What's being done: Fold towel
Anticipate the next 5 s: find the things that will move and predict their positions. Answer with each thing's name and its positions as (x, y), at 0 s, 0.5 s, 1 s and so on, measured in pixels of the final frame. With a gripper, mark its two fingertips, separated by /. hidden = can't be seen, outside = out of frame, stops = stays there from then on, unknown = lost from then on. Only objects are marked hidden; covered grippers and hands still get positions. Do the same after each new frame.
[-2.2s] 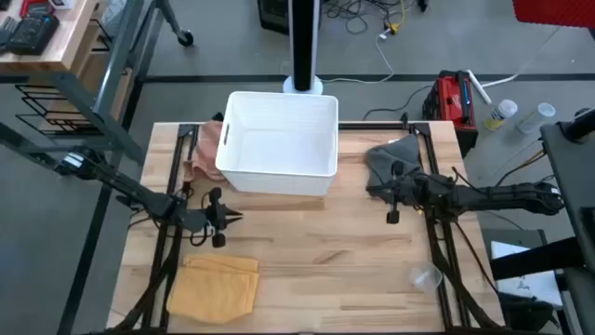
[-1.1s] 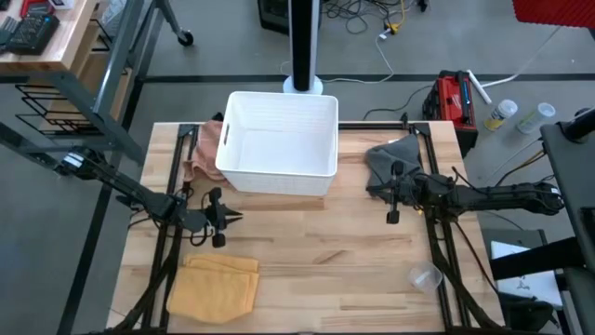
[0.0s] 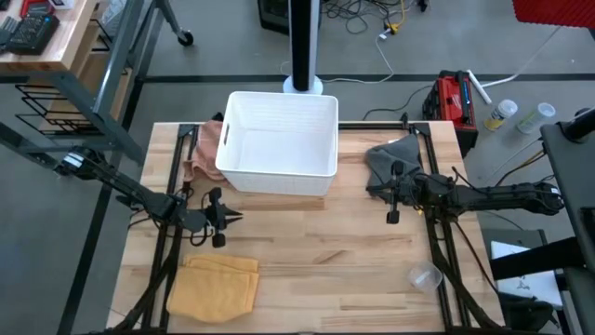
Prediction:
left gripper: (244, 214)/(244, 218) (244, 214)/(244, 218) (244, 214)/(244, 218) (239, 197)/(240, 201) (238, 200)/(238, 207) (242, 193)/(243, 196) (239, 187)/(240, 190) (232, 185)/(233, 189) (216, 178)/(219, 184) (199, 172)/(205, 180) (195, 164)/(203, 173)
right gripper: (366, 190)/(366, 187) (366, 190)/(366, 187) (366, 190)/(366, 187) (366, 190)/(366, 187) (366, 190)/(366, 187) (369, 185)/(369, 182) (363, 178)/(363, 176) (351, 175)/(351, 172) (346, 174)/(346, 171) (340, 173)/(340, 170) (346, 153)/(346, 149)

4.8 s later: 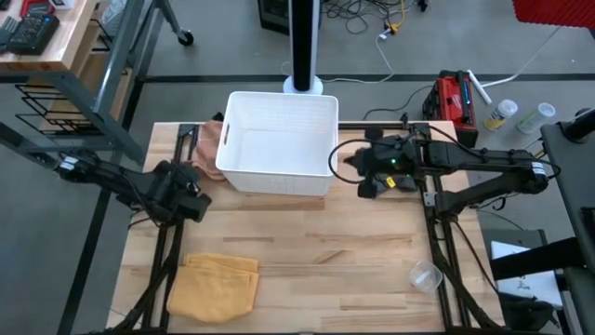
white plastic basket: (278, 143) (278, 143) (285, 143) (285, 143) (277, 139) (279, 143) (286, 144) (293, 146) stops
left gripper: (193, 168)/(201, 177) (197, 158)/(206, 167) (206, 151)/(218, 160) (209, 151)/(220, 160) (210, 153)/(218, 160) (211, 153)/(219, 161) (213, 156)/(221, 163) (215, 160)/(222, 166) (218, 160)/(225, 167) (215, 158)/(219, 162) (205, 148)/(208, 151)
right gripper: (343, 162)/(343, 159) (351, 140)/(351, 135) (363, 131)/(364, 127) (364, 134)/(366, 129) (363, 138)/(365, 133) (363, 138)/(365, 133) (363, 138)/(365, 133) (363, 139)/(365, 134) (359, 140)/(361, 136) (356, 143)/(358, 139) (361, 147)/(362, 143)

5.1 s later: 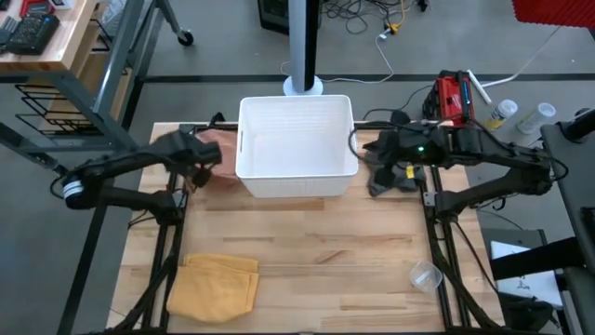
pink checked towel: (217, 158) (207, 166) (211, 177) (220, 190) (229, 202) (231, 208) (234, 215) (236, 221) (237, 222) (237, 223) (241, 226)
left gripper: (203, 145)/(205, 149) (188, 129)/(190, 133) (199, 152)/(201, 156) (217, 186)/(219, 190) (234, 220)/(236, 223) (243, 230)/(245, 234) (251, 241)/(253, 244) (259, 251)/(261, 255) (266, 257)/(267, 262) (268, 259)/(270, 265) (267, 264)/(270, 270)
right gripper: (362, 148)/(363, 144) (350, 160)/(350, 157) (336, 171)/(336, 168) (322, 183)/(322, 179) (308, 195)/(308, 191) (309, 200)/(309, 197) (310, 206)/(310, 203) (311, 212)/(311, 208) (297, 237)/(297, 232) (280, 252)/(278, 240) (278, 239)/(277, 234)

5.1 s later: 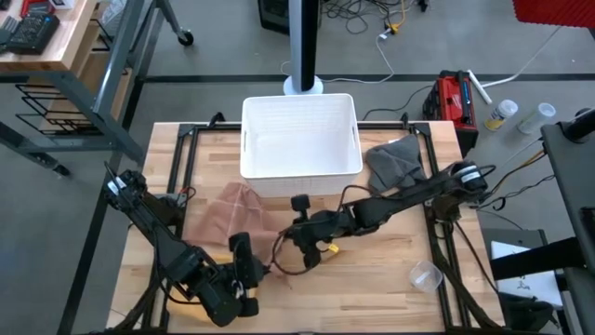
pink checked towel: (242, 226) (262, 225) (286, 231) (291, 234) (293, 238) stops
left gripper: (267, 265)/(270, 272) (261, 274)/(266, 280) (254, 270)/(259, 277) (244, 253)/(250, 262) (252, 246)/(258, 256) (267, 242)/(272, 255) (274, 245)/(280, 257) (282, 243)/(287, 253) (289, 240)/(293, 250) (295, 245)/(298, 253) (296, 260)/(298, 265)
right gripper: (279, 235)/(278, 232) (305, 185)/(305, 182) (336, 189)/(336, 186) (341, 208)/(341, 205) (340, 214)/(340, 211) (336, 216)/(336, 211) (334, 215)/(334, 210) (332, 214)/(332, 208) (330, 213)/(330, 206) (324, 217)/(324, 209) (312, 230)/(310, 220)

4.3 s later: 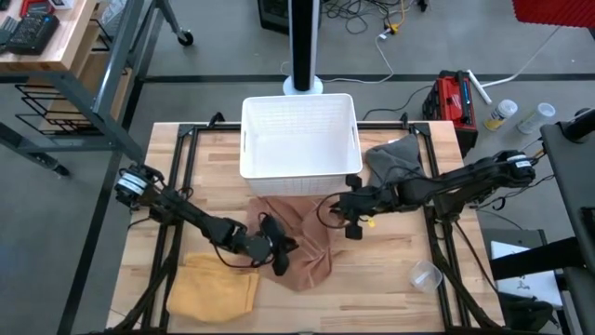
pink checked towel: (293, 238) (294, 239) (296, 239) (294, 241) (293, 244) (297, 241) (303, 234) (309, 228) stops
left gripper: (294, 239)/(297, 248) (296, 254)/(298, 260) (297, 269)/(298, 273) (293, 270)/(293, 273) (288, 270)/(288, 273) (277, 258)/(277, 261) (262, 237)/(262, 239) (252, 225)/(253, 228) (263, 246)/(265, 250) (256, 251)/(258, 257) (249, 257)/(251, 262)
right gripper: (329, 212)/(329, 205) (317, 225)/(315, 216) (305, 238)/(301, 227) (306, 229)/(304, 222) (308, 220)/(307, 216) (323, 209)/(322, 206) (347, 196)/(347, 193) (366, 187)/(366, 184) (366, 197)/(366, 194) (367, 207)/(368, 203) (364, 214)/(364, 208)

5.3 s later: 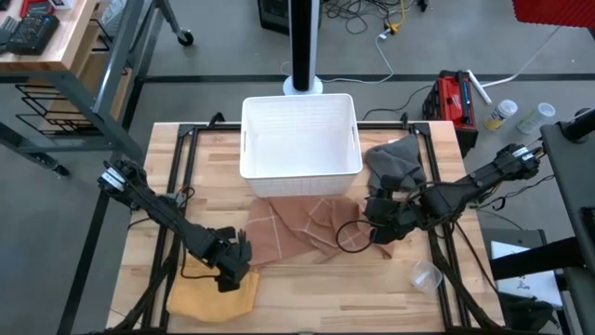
pink checked towel: (312, 230) (315, 230) (317, 230) (320, 232) (317, 236) (309, 240) stops
yellow towel: (214, 288) (249, 273) (284, 258) (291, 267) (287, 278) (281, 289) (287, 296) (290, 297) (294, 292) stops
left gripper: (244, 260)/(247, 265) (258, 248)/(260, 253) (271, 237)/(272, 240) (277, 234)/(279, 237) (269, 234)/(271, 238) (244, 242)/(247, 247) (261, 257)/(266, 263) (271, 273)/(274, 282) (267, 281)/(269, 290) (270, 278)/(271, 287) (274, 276)/(277, 285)
right gripper: (362, 219)/(363, 210) (356, 220)/(357, 209) (351, 221)/(351, 208) (342, 228)/(342, 215) (335, 241)/(335, 225) (330, 245)/(330, 231) (327, 240)/(327, 230) (315, 236)/(315, 230) (310, 225)/(310, 221) stops

